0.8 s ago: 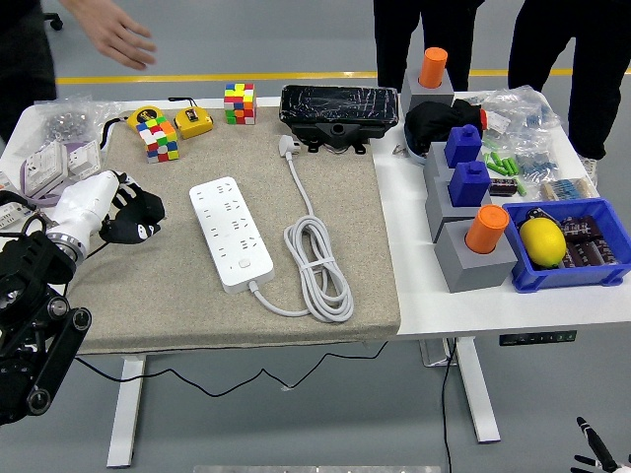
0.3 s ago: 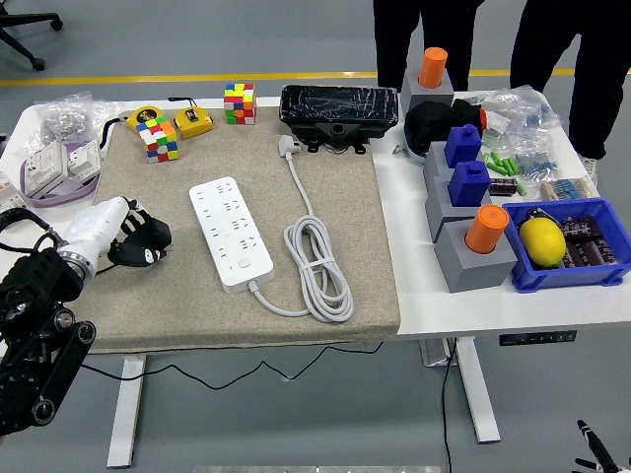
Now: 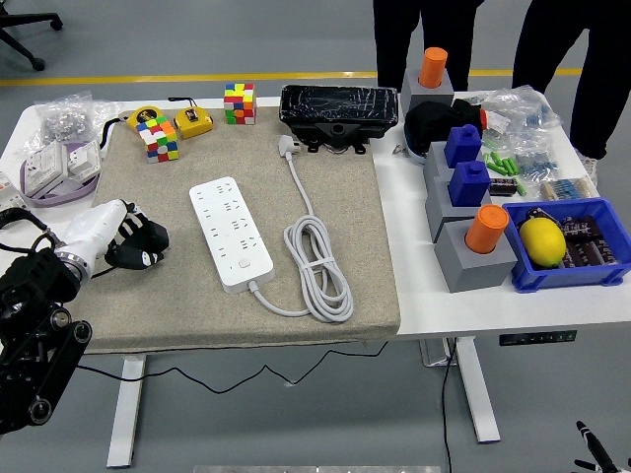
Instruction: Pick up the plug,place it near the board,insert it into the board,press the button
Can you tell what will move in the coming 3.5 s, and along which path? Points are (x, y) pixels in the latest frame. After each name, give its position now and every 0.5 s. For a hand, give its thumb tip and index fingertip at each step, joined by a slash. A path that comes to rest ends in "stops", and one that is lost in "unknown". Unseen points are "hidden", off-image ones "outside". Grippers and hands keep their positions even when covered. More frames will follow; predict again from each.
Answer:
left robot hand: (161, 257)/(148, 224) (175, 236)/(147, 199) (152, 144)/(119, 116) (40, 161)/(51, 119) (20, 149)/(44, 132) (6, 140)/(40, 144) (31, 153)/(41, 156) (71, 169)/(66, 169)
right robot hand: (579, 423)/(575, 461) (579, 420)/(575, 458) (578, 421)/(574, 459) (577, 423)/(572, 461) (572, 426)/(567, 464) (567, 429)/(563, 467) (558, 443)/(555, 471) (575, 449)/(572, 471)

